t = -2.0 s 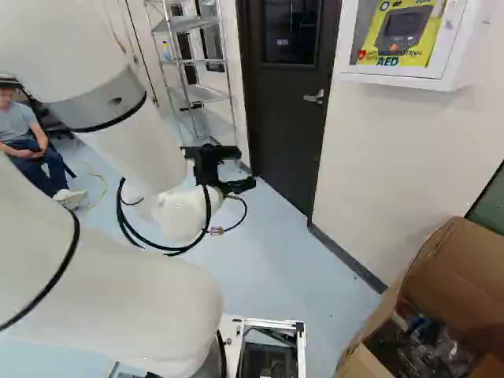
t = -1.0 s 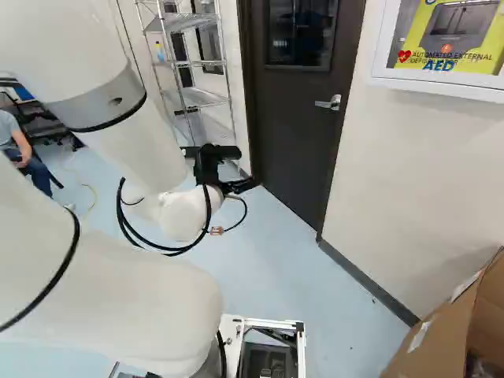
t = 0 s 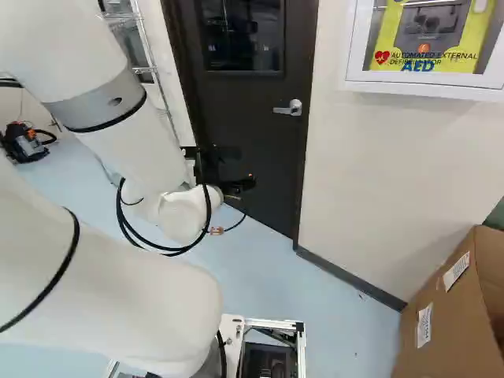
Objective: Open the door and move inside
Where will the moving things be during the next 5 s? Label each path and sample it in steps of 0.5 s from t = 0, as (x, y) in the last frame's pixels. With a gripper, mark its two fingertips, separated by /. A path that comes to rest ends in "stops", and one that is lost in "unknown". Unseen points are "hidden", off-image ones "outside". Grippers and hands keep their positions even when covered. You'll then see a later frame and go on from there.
dark door with window and silver lever handle: (249, 109) (229, 111) (212, 115) (206, 118) stops
black robot gripper: (253, 179)/(206, 172) (253, 179)/(206, 172) (253, 179)/(206, 172) (251, 176)/(206, 170) (249, 171)/(205, 165) (243, 157)/(201, 151) (242, 147)/(199, 142) (241, 138)/(198, 133) (241, 128)/(197, 123) (242, 121)/(197, 116) (243, 117)/(198, 110)

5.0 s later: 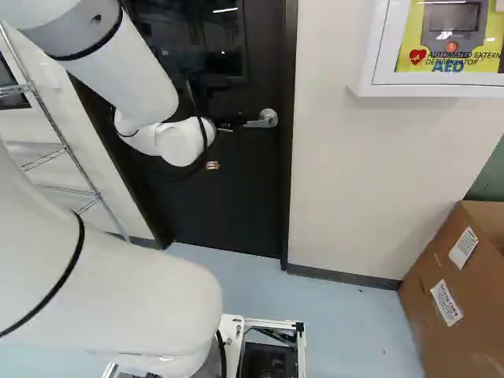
black robot gripper: (243, 117)/(198, 110) (246, 110)/(201, 105) (248, 107)/(204, 102) (250, 115)/(207, 110) (252, 123)/(211, 117) (251, 126)/(210, 120) (250, 127)/(208, 121) (250, 119)/(206, 112) (252, 110)/(207, 104) (256, 108)/(212, 101) (258, 114)/(216, 108)

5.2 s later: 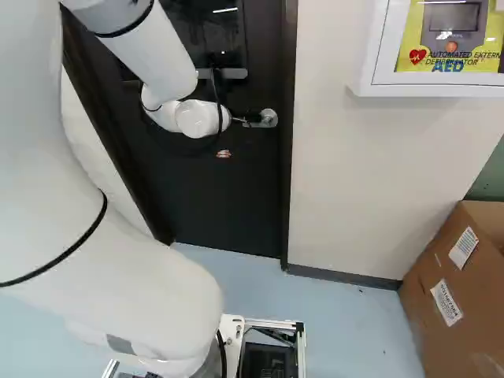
black robot gripper: (258, 117)/(217, 111) (259, 123)/(219, 118) (260, 130)/(221, 124) (261, 132)/(219, 126) (260, 128)/(216, 122) (259, 121)/(215, 115) (259, 114)/(215, 108) (259, 106)/(216, 101) (260, 113)/(218, 108) (261, 121)/(220, 115) (262, 128)/(222, 123)

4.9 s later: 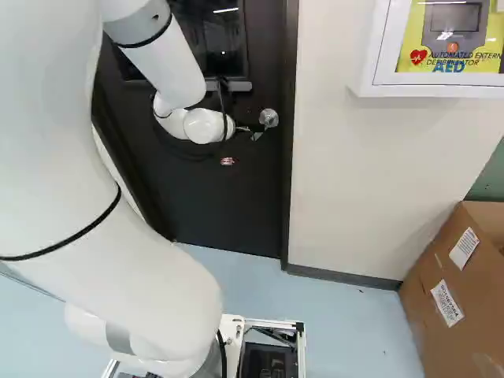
dark door with window and silver lever handle: (206, 120) (206, 119) (206, 117) (206, 117) (206, 117) (206, 115) (205, 113) (204, 112) stops
black robot gripper: (261, 127)/(222, 121) (263, 133)/(224, 127) (265, 139)/(226, 132) (267, 144)/(231, 132) (268, 139)/(233, 128) (269, 135)/(235, 125) (269, 131)/(238, 122) (270, 128)/(240, 120) (265, 126)/(237, 120) (257, 123)/(228, 120) (257, 122)/(229, 119)

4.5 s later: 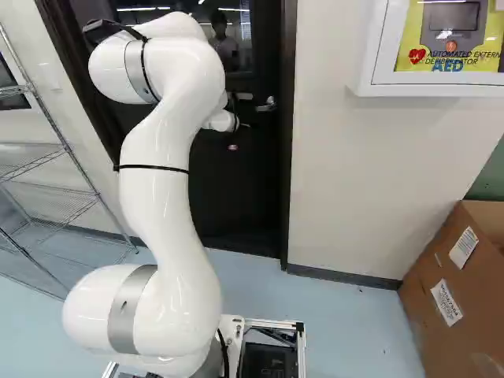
black robot gripper: (257, 123)/(228, 120) (257, 122)/(229, 119) (257, 121)/(229, 118) (257, 121)/(229, 118) (257, 122)/(227, 119) (255, 122)/(224, 119) (254, 124)/(221, 120) (255, 126)/(220, 122) (256, 130)/(218, 126) (256, 133)/(216, 129) (256, 134)/(216, 129)

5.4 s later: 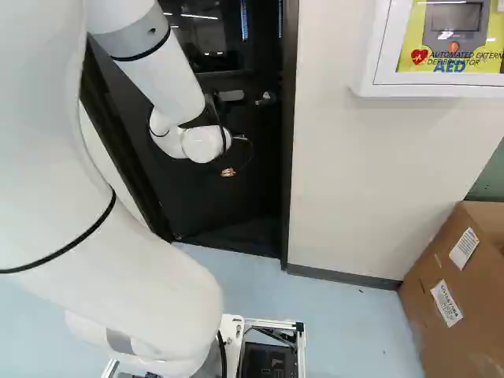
dark door with window and silver lever handle: (200, 108) (201, 109) (201, 113) (201, 116) (202, 120) stops
black robot gripper: (256, 134)/(216, 129) (256, 134)/(216, 129) (256, 134)/(216, 129) (256, 134)/(216, 129) (256, 134)/(216, 129) (256, 134)/(216, 129) (255, 133)/(215, 129) (253, 132)/(214, 128) (250, 130)/(213, 126) (246, 129)/(210, 125) (243, 128)/(208, 124)

